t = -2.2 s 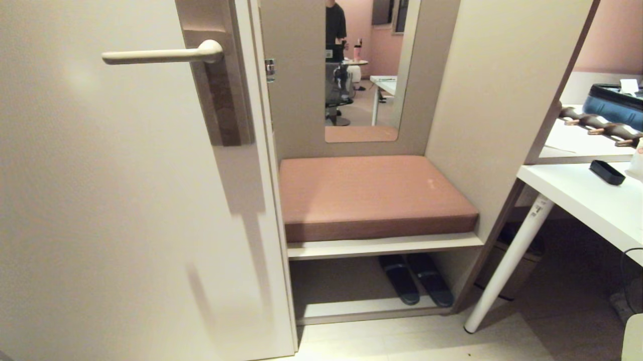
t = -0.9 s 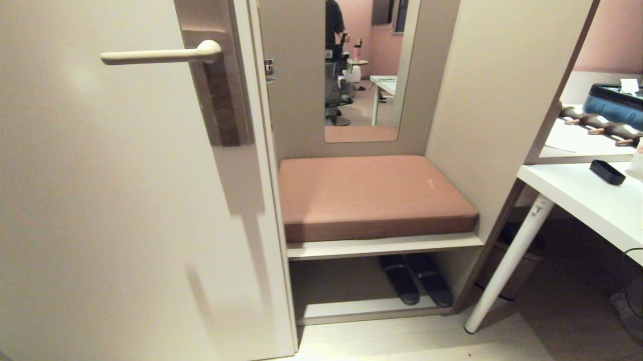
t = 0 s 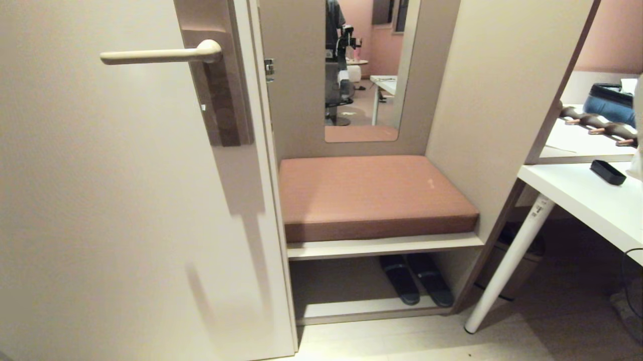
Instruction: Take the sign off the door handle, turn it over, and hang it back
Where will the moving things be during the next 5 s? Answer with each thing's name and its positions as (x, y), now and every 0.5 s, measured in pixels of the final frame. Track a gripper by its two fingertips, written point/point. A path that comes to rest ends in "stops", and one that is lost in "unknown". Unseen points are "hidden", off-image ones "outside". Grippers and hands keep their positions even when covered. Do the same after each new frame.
door hanger sign: (641, 120) (624, 119) (588, 121) (549, 91) (497, 68) (457, 64) (421, 71) (388, 79) (362, 84) (338, 88) (322, 98)
robot's left gripper: outside outside (28, 329)/(29, 330) (101, 223)/(100, 224) (189, 195)/(189, 196) (251, 205)/(251, 206) (299, 204)/(305, 212) (312, 182)/(341, 204) (323, 188)/(366, 218) (334, 186)/(388, 227) (340, 188)/(399, 232)
robot's right gripper: outside (622, 95)/(623, 95) (576, 107)/(577, 106) (553, 49)/(553, 50) (491, 41)/(490, 42) (462, 27)/(462, 28) (431, 22)/(430, 24) (392, 46)/(391, 47) (374, 42)/(373, 43) (356, 39)/(356, 40) (340, 55)/(339, 56)

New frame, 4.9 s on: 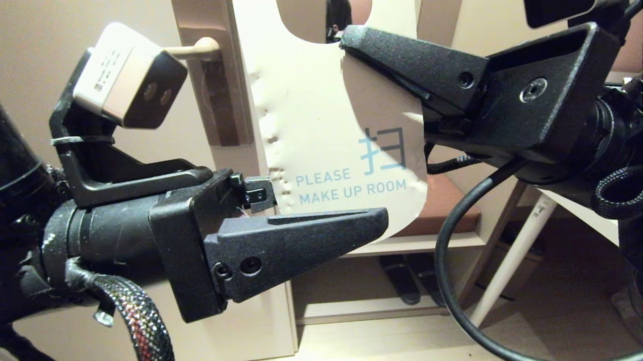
door hanger sign: (328, 94) (305, 109) (300, 114) (296, 118) (292, 120) (289, 119) (268, 122) (221, 125) (164, 126) (127, 140) (115, 165)
robot's left gripper: (338, 189)/(396, 234) (344, 179)/(406, 218) (344, 177)/(405, 217) (353, 190)/(380, 209) (364, 198)/(365, 199) (363, 196)/(364, 197) (344, 198)/(345, 199) (295, 194)/(295, 195) (258, 202)/(258, 203) (223, 228)/(223, 230) (204, 242)/(203, 245)
robot's right gripper: (346, 49)/(346, 50) (325, 64)/(325, 65) (319, 77)/(319, 78) (316, 82)/(316, 83) (314, 86)/(314, 87) (318, 76)/(313, 93) (347, 38)/(332, 78) (418, 52)/(385, 79) (450, 73)/(449, 74) (542, 115)/(542, 115) (612, 207)/(612, 207)

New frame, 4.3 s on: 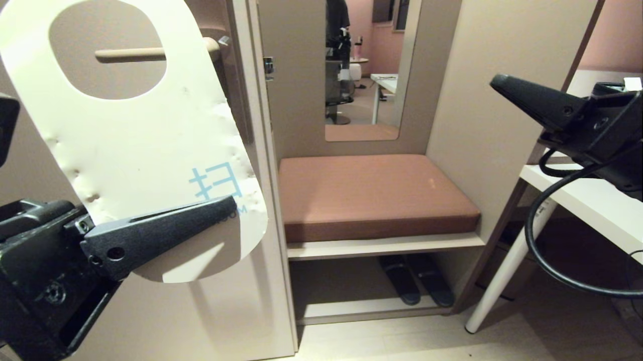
door hanger sign: (133, 128) (120, 153) (108, 179) (98, 199) (95, 204) (92, 208) (87, 208) (77, 202) (64, 175) (55, 141) (61, 114)
robot's left gripper: (238, 210)/(238, 212) (211, 241)/(210, 244) (204, 263)/(203, 266) (205, 285)/(205, 288) (199, 292)/(199, 295) (203, 292)/(203, 295) (197, 295)/(197, 298) (193, 295)/(193, 298) (154, 214)/(154, 215) (123, 181)/(124, 182) (107, 157)/(108, 157)
robot's right gripper: (494, 85)/(493, 85) (591, 161)/(590, 161) (622, 255)/(622, 255) (631, 315)/(631, 315) (627, 349)/(628, 349) outside outside outside stops

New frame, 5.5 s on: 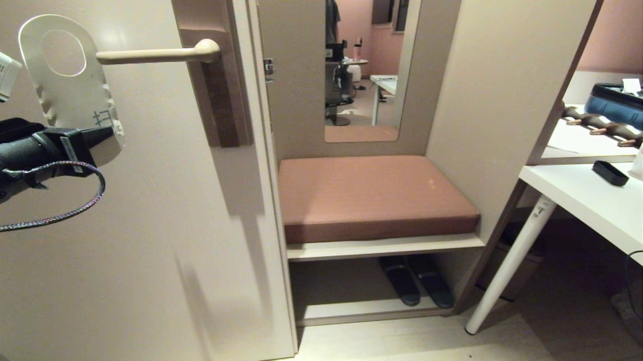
door hanger sign: (72, 92) (85, 98) (93, 99) (99, 97) (105, 95) (120, 94) (139, 93) (157, 93) (165, 96) (172, 100) (175, 101)
robot's left gripper: (116, 135)/(118, 135) (126, 140)/(128, 140) (131, 141)/(133, 141) (130, 134)/(131, 134) (139, 134)/(141, 134) (157, 133)/(159, 133) (176, 134)/(177, 134) (189, 135)/(191, 135) (206, 144)/(208, 144) (212, 158)/(214, 158) (213, 158)/(215, 158)

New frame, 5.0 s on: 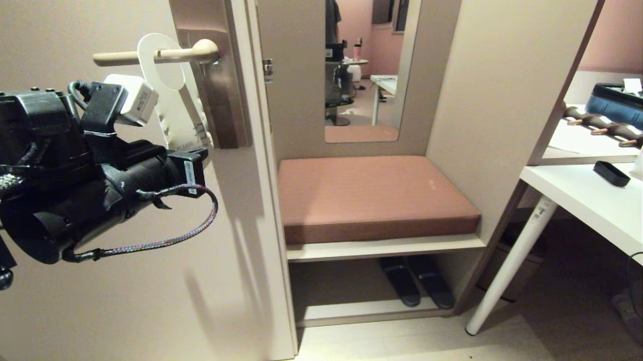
door hanger sign: (175, 101) (175, 99) (166, 104) (180, 101) (180, 101) (180, 102) (180, 102) (180, 102) (180, 102) (187, 101) (200, 98)
robot's left gripper: (213, 158)/(215, 158) (206, 152)/(208, 153) (199, 157)/(201, 157) (188, 157)/(218, 162) (180, 160)/(230, 170) (136, 173)/(200, 185) (118, 173)/(155, 179) (141, 152)/(143, 153) (177, 113)/(178, 113) (193, 120)/(194, 120) (205, 109)/(206, 110)

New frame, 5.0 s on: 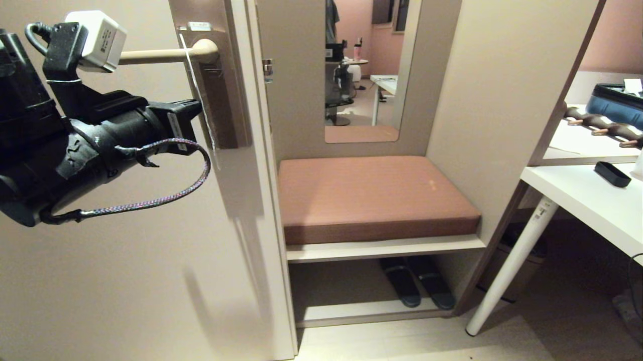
robot's left gripper: (205, 109)/(206, 110) (215, 104)/(216, 104) (222, 101)/(223, 101) (223, 103)/(224, 103) (205, 117)/(206, 117) (123, 173)/(125, 173) (60, 214)/(62, 214) (22, 299)/(24, 299) outside outside outside

